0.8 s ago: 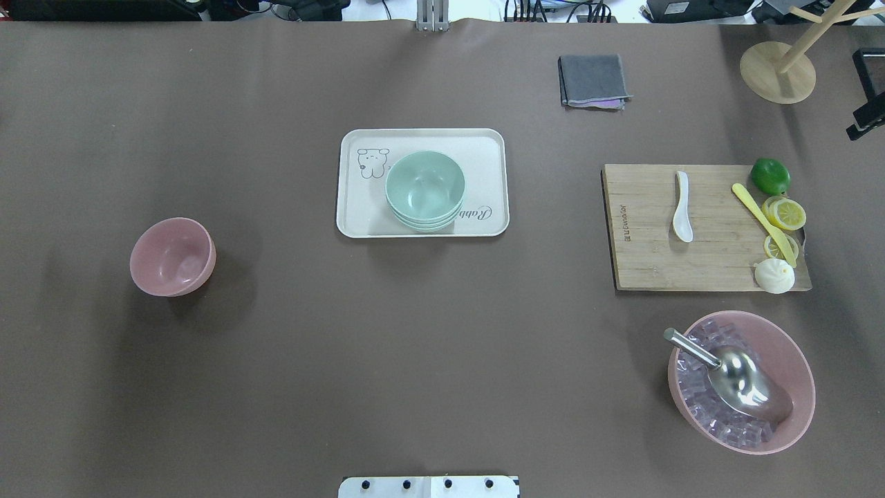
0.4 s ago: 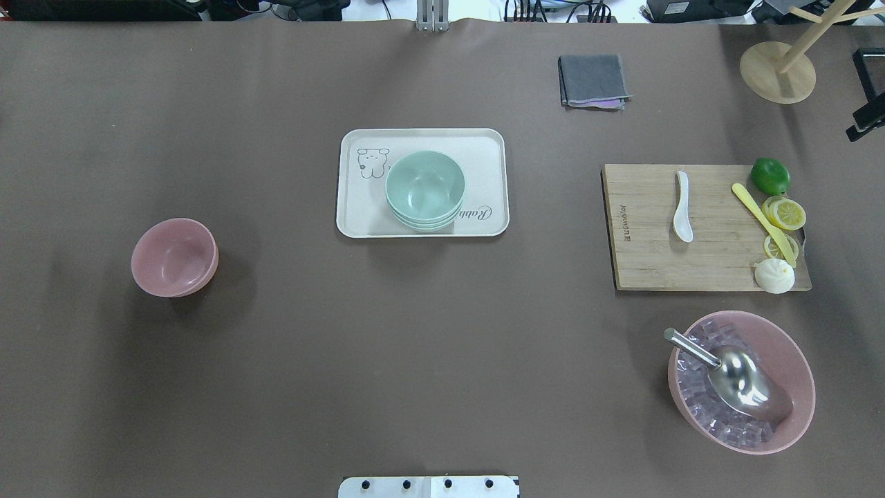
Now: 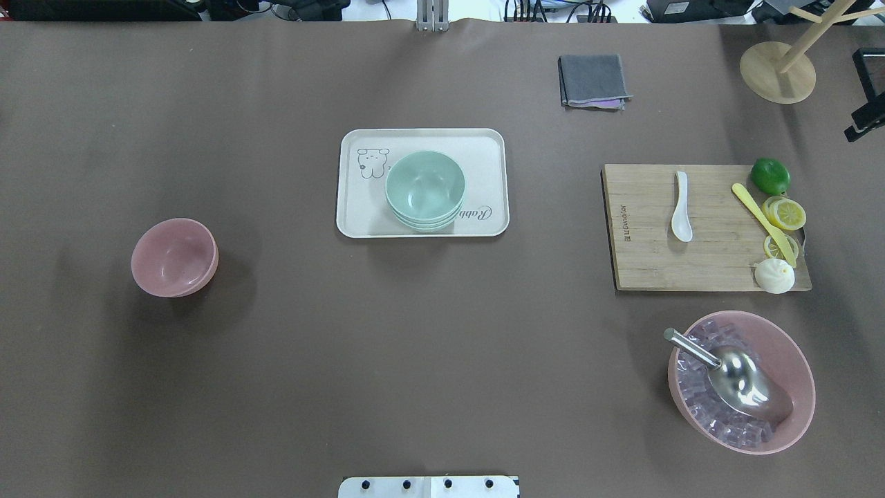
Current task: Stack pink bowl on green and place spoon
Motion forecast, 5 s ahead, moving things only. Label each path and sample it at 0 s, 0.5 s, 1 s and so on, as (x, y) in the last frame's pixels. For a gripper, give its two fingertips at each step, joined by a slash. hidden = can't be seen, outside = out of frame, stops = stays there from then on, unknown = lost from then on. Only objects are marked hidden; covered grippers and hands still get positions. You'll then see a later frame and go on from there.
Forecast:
small pink bowl: (174, 257) (174, 257) (174, 257) (174, 257) (174, 257) (178, 265) (234, 237) (331, 176) (405, 163) (426, 176) (427, 181)
white ceramic spoon: (680, 210) (680, 210) (680, 210) (680, 210) (680, 210) (680, 210) (680, 210) (680, 210) (680, 210) (673, 212) (607, 197)
robot's left gripper: outside outside outside/(14, 182) (63, 199)/(109, 207) (118, 245)/(159, 255) (138, 264)/(160, 269) (192, 251)/(194, 252) (299, 181)/(302, 181) (370, 176)/(373, 176) (389, 184)/(392, 183) (378, 186)/(414, 182)
robot's right gripper: (850, 137)/outside (844, 136)/outside (840, 141)/outside (819, 157)/(862, 145) (786, 157)/(831, 150) (777, 157)/(822, 150) (755, 159)/(799, 155) (679, 183)/(723, 187) (655, 201)/(695, 207) (664, 205)/(676, 207) (661, 194)/(665, 195)

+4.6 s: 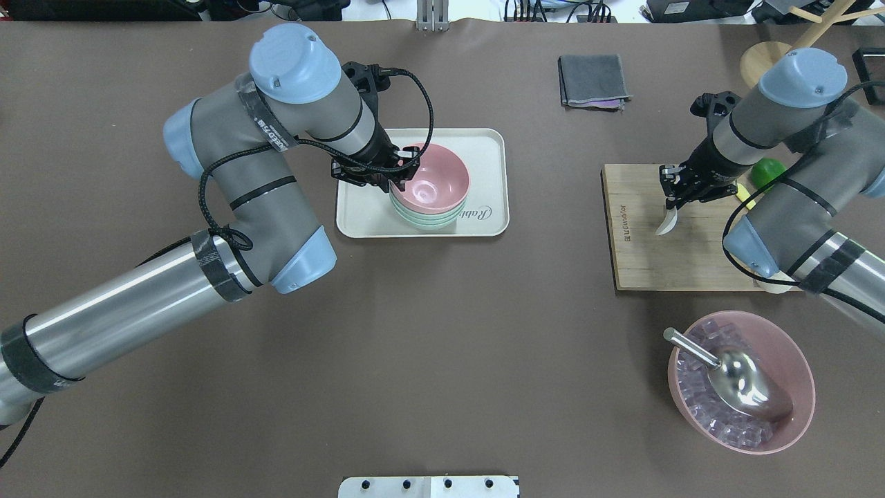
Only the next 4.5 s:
white ceramic spoon: (671, 213) (583, 192) (496, 170) (431, 175) stops
robot's left gripper: (390, 187)/(398, 186) (363, 180)/(410, 175) (224, 162)/(274, 158) (171, 158)/(220, 156) (163, 156)/(212, 153) (109, 158)/(159, 159) outside/(46, 193) outside outside outside
robot's right gripper: (668, 206)/(672, 206) (649, 182)/(653, 183) (525, 149)/(529, 150) (427, 163)/(430, 165) (448, 145)/(481, 165) (628, 105)/(673, 126) (801, 139)/(849, 140) (868, 153)/outside stops

